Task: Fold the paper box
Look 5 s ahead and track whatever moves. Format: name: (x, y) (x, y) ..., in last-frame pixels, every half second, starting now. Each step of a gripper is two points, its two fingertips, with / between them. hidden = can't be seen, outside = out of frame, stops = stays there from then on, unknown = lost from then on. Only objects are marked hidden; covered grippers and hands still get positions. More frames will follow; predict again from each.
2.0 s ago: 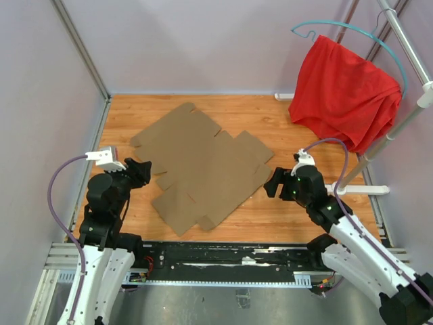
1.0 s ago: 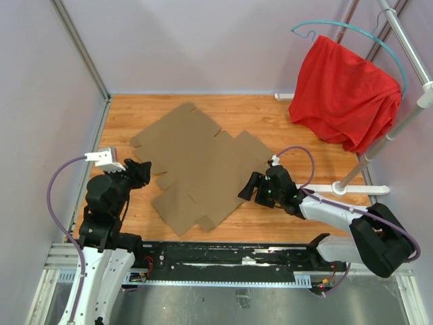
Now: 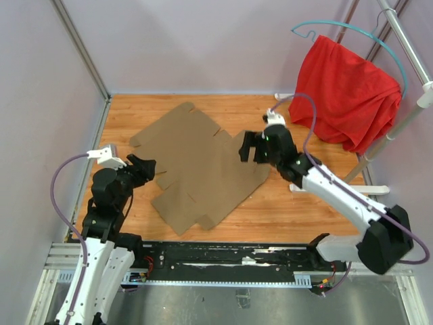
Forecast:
robot's left gripper: (142, 165)/(154, 160) (148, 182)/(159, 171) (153, 188)/(163, 175) (153, 181)/(164, 169) (157, 176)/(168, 165) (156, 171)/(167, 160) (157, 173)/(168, 162) (160, 175)/(171, 165) (162, 176)/(173, 166) (162, 167)/(172, 157) (159, 168)/(170, 159)
robot's right gripper: (241, 151)/(263, 151) (224, 133)/(241, 128) (217, 128)/(231, 121) (216, 135)/(229, 129) (213, 138)/(225, 131) (212, 145)/(225, 138) (208, 149)/(221, 141) (198, 156)/(210, 147) (197, 161)/(209, 152) stops

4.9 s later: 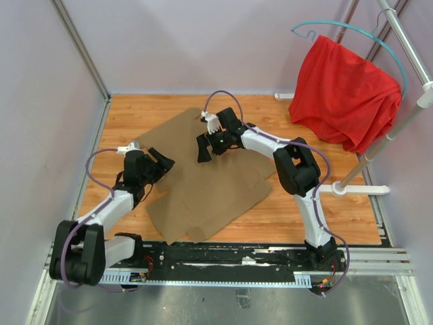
robot's left gripper: (163, 170)/(173, 161) (154, 185)/(165, 175) (160, 186)/(170, 176) (172, 174)/(182, 166) (175, 174)/(186, 166) (163, 151)/(175, 142) (156, 169)/(168, 160) (157, 171)/(167, 162) (161, 168)/(172, 158) (161, 168)/(172, 159) (158, 173)/(169, 163)

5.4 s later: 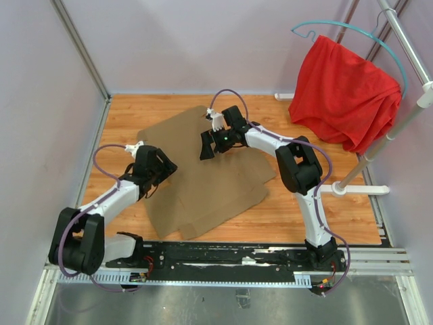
brown cardboard box blank: (201, 172) (201, 172) (201, 172) (201, 172) (201, 172) (201, 171) (202, 155) (204, 144) stops
robot's left gripper: (165, 175)/(176, 166) (175, 168)/(186, 159) (175, 164)/(185, 156) (167, 167)/(177, 158) (170, 204)/(179, 197) (167, 200)/(177, 193) (171, 191)/(182, 184) (169, 190)/(180, 184) (174, 196)/(186, 191) (188, 186)/(200, 182) (194, 189)/(206, 185)
robot's right gripper: (200, 159)/(213, 153) (201, 159)/(214, 153) (212, 160)/(227, 153) (248, 192)/(267, 186) (251, 197)/(270, 193) (254, 199)/(258, 199) (251, 174)/(251, 174) (249, 174)/(250, 174) (250, 175)/(251, 175) (244, 180)/(251, 179) (238, 185)/(246, 183)

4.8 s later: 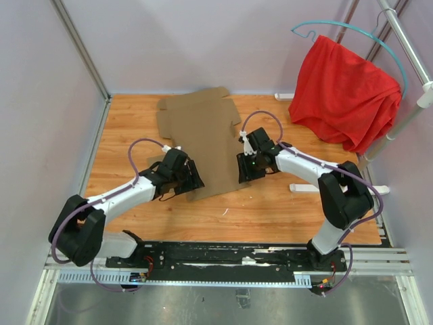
brown cardboard box blank: (204, 146) (204, 146) (204, 146) (204, 146) (204, 146) (204, 145) (197, 150) (194, 162) (197, 171) (197, 170) (199, 164)
robot's left gripper: (191, 189)/(203, 184) (196, 189)/(208, 185) (192, 175)/(204, 171) (198, 142)/(211, 138) (195, 130)/(206, 126) (190, 139)/(201, 135) (188, 147)/(197, 144) (193, 177)/(203, 173) (180, 173)/(191, 168) (169, 181)/(180, 175) (175, 171)/(185, 166)
robot's right gripper: (239, 182)/(247, 180) (235, 185)/(243, 183) (238, 175)/(252, 172) (234, 204)/(247, 200) (201, 187)/(211, 184) (196, 185)/(205, 183) (216, 175)/(224, 175) (230, 170)/(240, 169) (247, 153)/(267, 154) (245, 165)/(264, 166) (241, 166)/(259, 166)

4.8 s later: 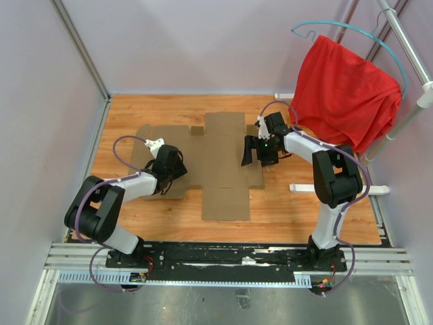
brown cardboard box blank: (199, 165) (200, 162) (211, 165) (212, 166) (212, 168) (213, 169) (214, 169) (215, 169) (221, 175) (226, 173) (226, 182)
robot's left gripper: (174, 174)/(185, 169) (176, 171)/(185, 166) (185, 178)/(193, 173) (186, 181)/(193, 176) (186, 183)/(194, 178) (187, 184)/(194, 179) (191, 185)/(198, 180) (192, 185)/(199, 180) (206, 195)/(213, 191) (191, 190)/(201, 185) (171, 164)/(186, 158)
robot's right gripper: (242, 165)/(259, 166) (241, 163)/(259, 163) (235, 151)/(253, 150) (251, 155)/(272, 154) (254, 160)/(274, 160) (250, 157)/(266, 158) (248, 158)/(261, 158) (261, 160)/(263, 159) (265, 143)/(265, 142) (252, 136)/(253, 136) (247, 144)/(247, 144)

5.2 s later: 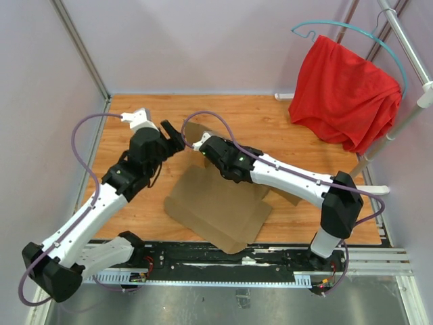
brown cardboard box blank: (226, 188) (224, 193) (222, 200) (211, 212) (223, 202) (237, 204) (237, 206) (234, 208) stops
robot's left gripper: (165, 141)/(182, 134) (154, 130)/(165, 120) (166, 143)/(175, 136) (168, 152)/(177, 147) (163, 148)/(172, 143) (171, 134)/(178, 130) (182, 141)/(186, 140) (189, 152)/(191, 152) (197, 163)/(199, 165) (203, 169)/(207, 170) (207, 167)/(212, 169)
robot's right gripper: (246, 148)/(246, 148) (242, 151)/(242, 150) (242, 151)/(242, 151) (239, 164)/(239, 163) (249, 149)/(249, 149) (255, 159)/(255, 159) (251, 160)/(251, 160) (248, 163)/(248, 163) stops

